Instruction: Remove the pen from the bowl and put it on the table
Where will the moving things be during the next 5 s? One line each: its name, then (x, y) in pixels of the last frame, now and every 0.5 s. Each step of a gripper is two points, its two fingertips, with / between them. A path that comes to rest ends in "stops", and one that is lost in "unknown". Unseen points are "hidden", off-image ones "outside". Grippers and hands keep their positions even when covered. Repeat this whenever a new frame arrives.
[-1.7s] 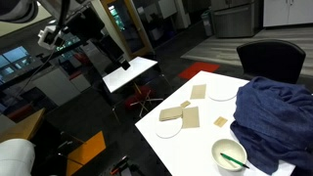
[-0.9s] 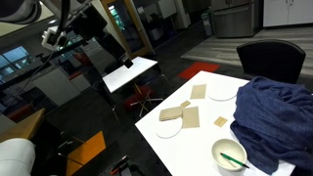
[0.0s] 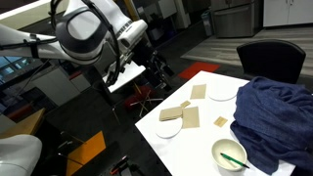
gripper: (171, 88)/(173, 75) (187, 114)/(192, 97) (204, 134)/(210, 115) (212, 148)/(217, 129) (213, 154)/(219, 135) (213, 156)/(221, 138) (215, 159)/(222, 147) (220, 159)/(226, 149) (223, 155)/(228, 147) (225, 158)/(231, 150) (226, 162)/(232, 154)

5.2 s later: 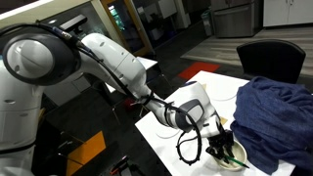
green pen: (234, 161) (235, 161) (235, 150) (221, 135) (207, 119) (200, 117) (201, 120) (203, 128) (202, 136) (201, 140) (201, 140)
gripper: (227, 162)/(232, 156) (230, 160)/(231, 158) (230, 150)/(232, 148) (218, 133)/(219, 130) (203, 121)/(203, 119) (197, 120)/(196, 118) (199, 122)/(198, 121) (202, 130)/(200, 129) (201, 138)/(199, 137) (206, 141)/(198, 135) (208, 126)/(197, 120)

